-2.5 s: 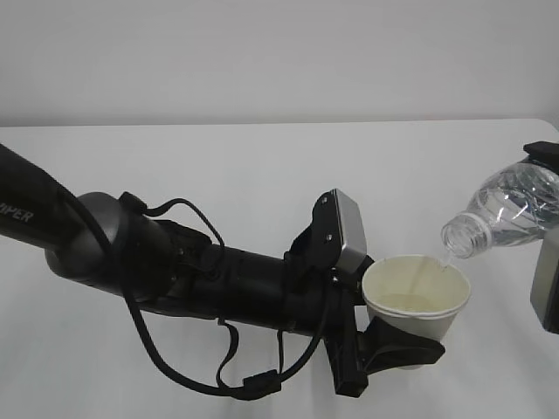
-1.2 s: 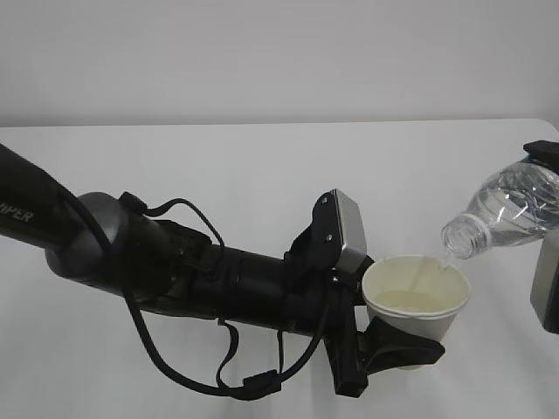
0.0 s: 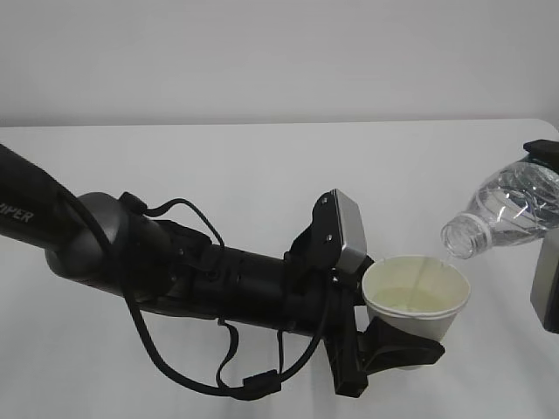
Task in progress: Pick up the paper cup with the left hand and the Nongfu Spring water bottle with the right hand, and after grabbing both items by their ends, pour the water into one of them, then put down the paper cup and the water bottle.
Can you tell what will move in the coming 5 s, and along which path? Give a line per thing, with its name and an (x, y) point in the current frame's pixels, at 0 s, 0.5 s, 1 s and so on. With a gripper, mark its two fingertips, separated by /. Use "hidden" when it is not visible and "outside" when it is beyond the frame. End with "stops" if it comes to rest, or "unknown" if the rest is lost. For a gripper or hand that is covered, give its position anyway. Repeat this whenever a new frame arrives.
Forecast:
clear water bottle with green label: (532, 201) (532, 201) (532, 201) (532, 201) (532, 201) (532, 201) (532, 201) (533, 195) (536, 185) (542, 167) (550, 150)
robot's right gripper: (521, 190)/(528, 145) (521, 189)/(528, 144) (521, 189)/(528, 145) (521, 189)/(528, 145) (521, 189)/(528, 145) (521, 188)/(528, 144) (521, 188)/(528, 144) (519, 189)/(530, 143) (514, 188)/(535, 142) (507, 183)/(543, 141) (504, 169)/(548, 138)

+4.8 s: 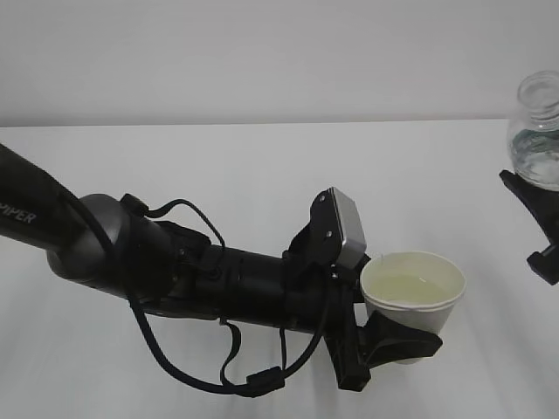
white paper cup: (411, 303) (411, 302) (411, 299) (411, 298) (411, 298) (411, 294) (411, 291) (413, 289) stops
clear water bottle with green label: (547, 154) (549, 153) (547, 159) (548, 180) (549, 210) (538, 205) (526, 200) (499, 194) (486, 188) (484, 189) (480, 191)
robot's left gripper: (426, 305)/(443, 345) (426, 305)/(443, 345) (426, 301)/(443, 339) (426, 300)/(443, 339) (426, 300)/(443, 339) (428, 299)/(445, 338) (427, 293)/(446, 331) (430, 291)/(449, 329) stops
robot's right gripper: (505, 173)/(546, 137) (504, 167)/(548, 141) (511, 164)/(555, 150) (513, 163)/(556, 156) (519, 210)/outside (500, 218)/(539, 218) (481, 215)/(517, 215) (457, 204)/(491, 202) (448, 201)/(480, 200) stops

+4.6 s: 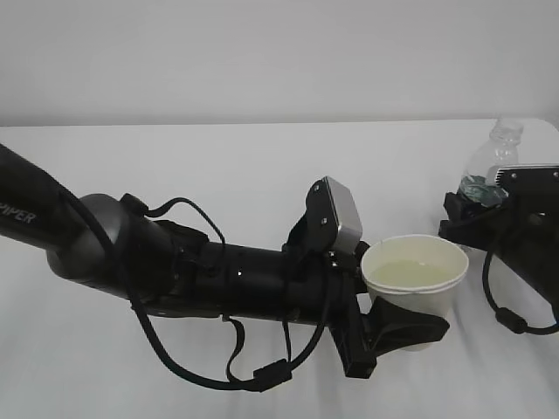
white paper cup: (414, 288) (415, 287) (415, 286) (414, 282) (411, 267) (405, 252) (358, 213) (323, 225) (274, 225) (225, 202) (182, 189)
robot's left gripper: (431, 291)/(449, 329) (433, 290)/(452, 328) (434, 290)/(452, 328) (434, 290)/(452, 328) (428, 268)/(450, 300) (425, 257)/(448, 286) (374, 216)/(394, 237) (345, 224)/(364, 247) (285, 225)/(306, 243) (230, 204)/(256, 216) (193, 191)/(221, 198)
robot's right gripper: (447, 202)/(479, 200) (446, 203)/(479, 201) (437, 202)/(483, 202) (436, 217)/(482, 217) (463, 225)/(515, 224) (505, 222)/outside (517, 220)/outside stops

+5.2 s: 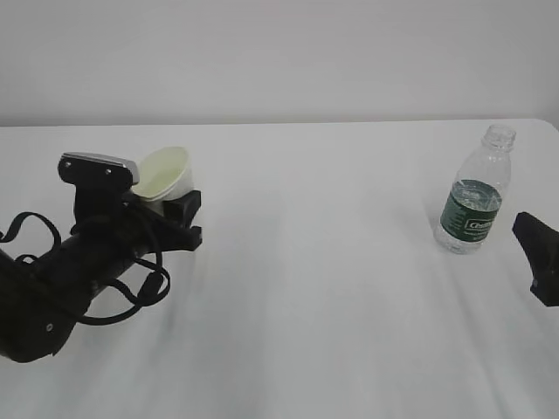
white paper cup: (166, 187) (133, 187) (137, 178) (147, 192) (151, 199) (154, 207) (157, 212) stops
robot's left gripper: (169, 194)/(198, 198) (136, 198)/(168, 199) (143, 189)/(173, 189) (153, 201)/(180, 201) (159, 207)/(184, 208) (158, 216)/(187, 218) (155, 216)/(192, 218) (153, 216)/(195, 216) (150, 222)/(192, 222) (142, 233)/(185, 235) (123, 244)/(168, 249)

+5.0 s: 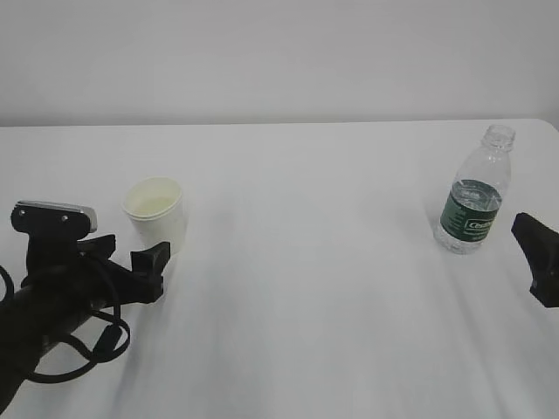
robot's left gripper: (123, 244)/(168, 249) (110, 240)/(154, 248) (115, 180)/(159, 184) (128, 119)/(172, 116) (96, 86)/(142, 79) (51, 50)/(100, 40) outside outside outside outside outside
robot's right gripper: (516, 223)/outside (498, 231)/(553, 218) (494, 165)/(549, 156) (499, 121)/(554, 112) (541, 78)/outside outside outside outside stops

